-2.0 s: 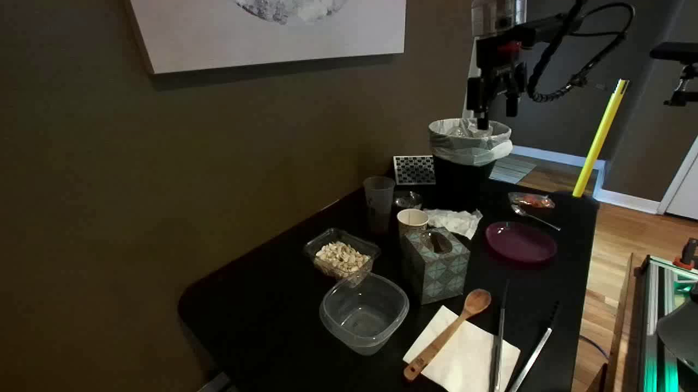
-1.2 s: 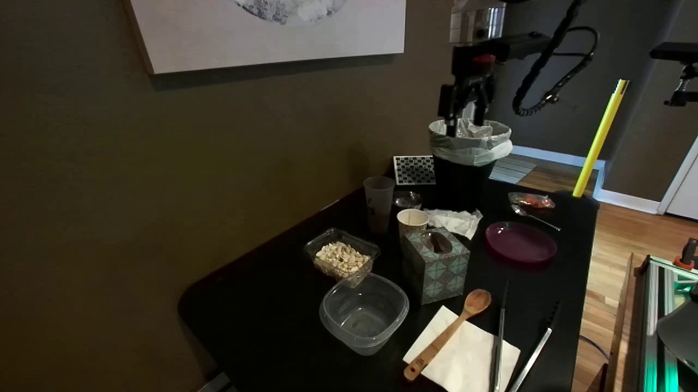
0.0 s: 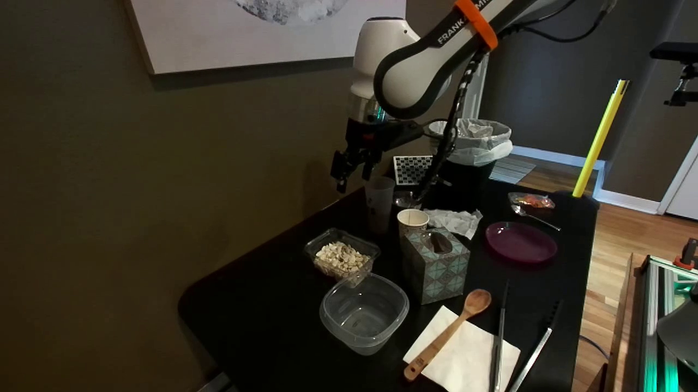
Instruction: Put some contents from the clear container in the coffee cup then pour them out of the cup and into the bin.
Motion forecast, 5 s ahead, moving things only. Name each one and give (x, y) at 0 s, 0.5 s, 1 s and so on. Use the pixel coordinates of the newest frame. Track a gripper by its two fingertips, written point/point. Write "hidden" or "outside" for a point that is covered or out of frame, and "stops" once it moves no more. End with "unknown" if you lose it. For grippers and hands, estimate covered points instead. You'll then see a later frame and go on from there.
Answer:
gripper: (365, 179)/(342, 191) (364, 203)/(342, 216) (355, 220)/(332, 233) (344, 233)/(322, 245) (338, 243)/(319, 254) (336, 250)/(322, 259) (337, 254)/(323, 262) (330, 256)/(327, 259) (329, 257)/(328, 257) (327, 253)/(326, 254) (326, 230)/(324, 230)

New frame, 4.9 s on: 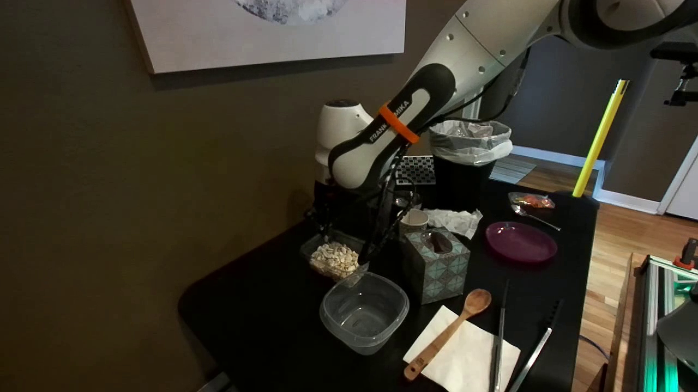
gripper: (324, 233)/(323, 234) (346, 213)/(345, 214) (382, 203)/(381, 204) (413, 205)/(412, 206) (419, 205)/(418, 206) (421, 206)/(419, 208) (426, 203)/(413, 211) (422, 201)/(412, 207) (423, 201)/(411, 208) (434, 200)/(416, 212) (437, 211)/(420, 221)

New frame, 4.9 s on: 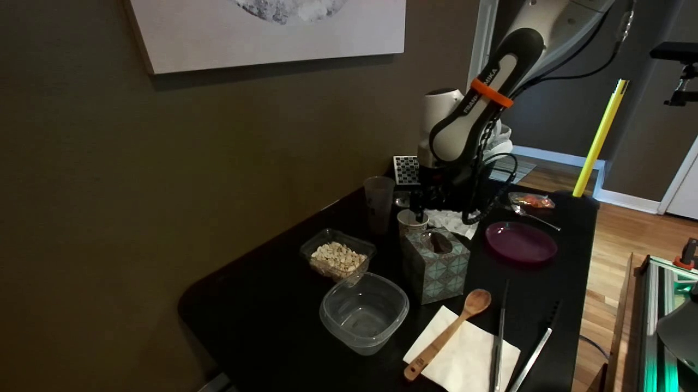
patterned paper coffee cup: (412, 230) (417, 229) (419, 227) (421, 220) (448, 179) (470, 132) (480, 111) (484, 101) (484, 89) (483, 81) hidden
gripper: (437, 210)/(420, 221) (434, 217)/(426, 222) (424, 219)/(424, 220) (429, 209)/(429, 210) (460, 165)/(459, 166) (483, 115)/(482, 115) (497, 94)/(496, 94) (503, 87)/(502, 88) (502, 78)/(501, 79) (489, 67)/(487, 67) (487, 48)/(486, 49)

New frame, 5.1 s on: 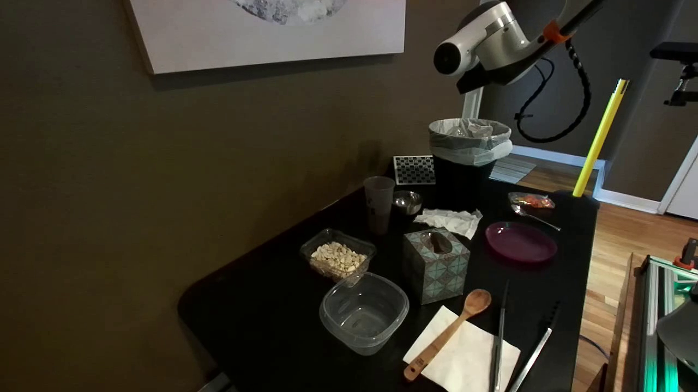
patterned paper coffee cup: hidden (477, 29) (473, 27) (477, 22) (481, 17) (471, 16) (481, 3) (514, 1) (527, 9) (532, 14) (536, 18)
gripper: (487, 45)/(486, 45) (484, 35)/(483, 36) (484, 21)/(483, 22) (493, 10)/(492, 10) (491, 7)/(490, 8) (476, 8)/(476, 9) outside outside (536, 2)/(535, 3) (535, 4)/(534, 5) (534, 14)/(533, 15)

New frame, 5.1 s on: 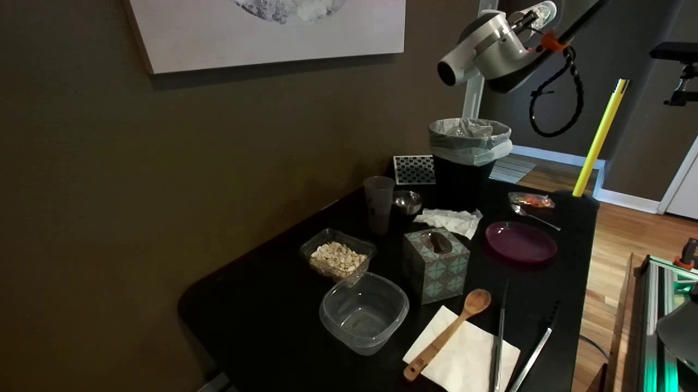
patterned paper coffee cup: (537, 19) (549, 15) (549, 39) (535, 63) (509, 86) (477, 116) (454, 142) (454, 162) (452, 170) (446, 181) (441, 197)
gripper: (535, 13)/(534, 14) outside (555, 22)/(554, 22) (546, 45)/(545, 45) (526, 67)/(524, 68) (493, 101)/(491, 101) (469, 132)/(468, 132) (471, 152)/(470, 152) (472, 155)/(471, 155) (461, 168)/(460, 168) (459, 190)/(458, 190)

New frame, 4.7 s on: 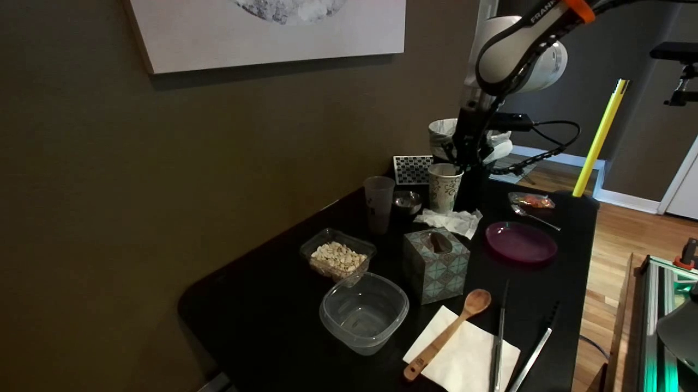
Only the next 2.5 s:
patterned paper coffee cup: (443, 188) (440, 205) (436, 221) (431, 226) stops
gripper: (460, 179)/(458, 179) (456, 198)/(455, 198) (452, 214)/(450, 214) (445, 220)/(444, 220) (449, 220)/(437, 219) (460, 197)/(431, 197)

